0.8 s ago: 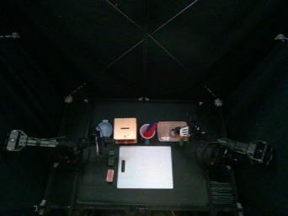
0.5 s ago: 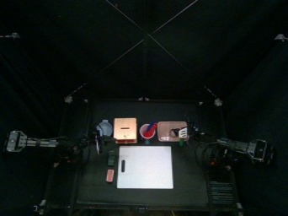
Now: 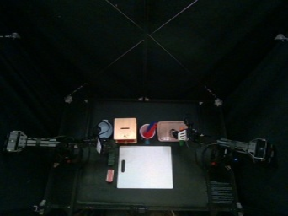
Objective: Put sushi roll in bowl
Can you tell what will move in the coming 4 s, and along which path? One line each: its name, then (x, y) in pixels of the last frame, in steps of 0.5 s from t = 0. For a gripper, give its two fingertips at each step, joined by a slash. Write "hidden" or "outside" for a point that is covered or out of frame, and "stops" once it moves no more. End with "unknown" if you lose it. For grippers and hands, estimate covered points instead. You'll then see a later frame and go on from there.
dark green sushi roll: (111, 158) (111, 158) (111, 158) (111, 158) (111, 158) (111, 158) (111, 158) (111, 158) (109, 151)
left gripper: (113, 149)/(113, 146) (110, 152)/(111, 148) (108, 152)/(111, 147) (108, 154)/(111, 147) (108, 155)/(112, 149) (108, 157)/(112, 150) (108, 159)/(112, 152) (109, 158)/(113, 153) (108, 151)/(111, 147)

